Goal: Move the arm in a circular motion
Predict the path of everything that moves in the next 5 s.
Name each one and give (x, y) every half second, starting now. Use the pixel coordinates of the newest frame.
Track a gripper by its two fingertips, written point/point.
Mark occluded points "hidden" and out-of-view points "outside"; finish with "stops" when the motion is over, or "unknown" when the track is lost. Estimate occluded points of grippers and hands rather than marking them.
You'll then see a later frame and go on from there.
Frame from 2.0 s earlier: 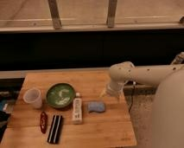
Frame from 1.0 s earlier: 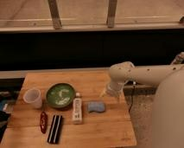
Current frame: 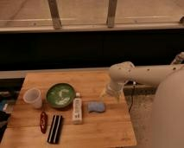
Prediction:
robot's right gripper: (101, 98)/(116, 101) (103, 93)/(118, 96) (92, 82)/(107, 82) (74, 82)/(88, 79) (64, 92)/(79, 88) (77, 97)/(93, 94) (97, 90)/(113, 89) (96, 86)/(112, 84) (82, 96)/(99, 92) (83, 110)/(100, 106) (89, 105)/(107, 103)

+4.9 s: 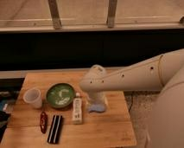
robot's right gripper: (88, 107)/(105, 105) (92, 90)/(108, 88) (89, 87)/(105, 84) (87, 99)/(104, 96) (89, 108)/(108, 105) (92, 95)/(109, 94) (88, 81)/(104, 79) (86, 82)/(102, 79) (93, 80)/(109, 80) (115, 76)/(131, 79) (125, 76)/(141, 80)

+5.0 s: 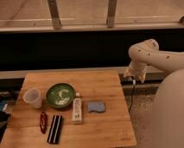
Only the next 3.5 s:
robot's right gripper: (125, 76)/(141, 80) (114, 75)/(130, 78) (93, 78)/(109, 78) (81, 93)/(97, 92) (91, 101)/(108, 101) (104, 91)/(120, 92) (98, 79)/(113, 79) (89, 81)/(104, 79)

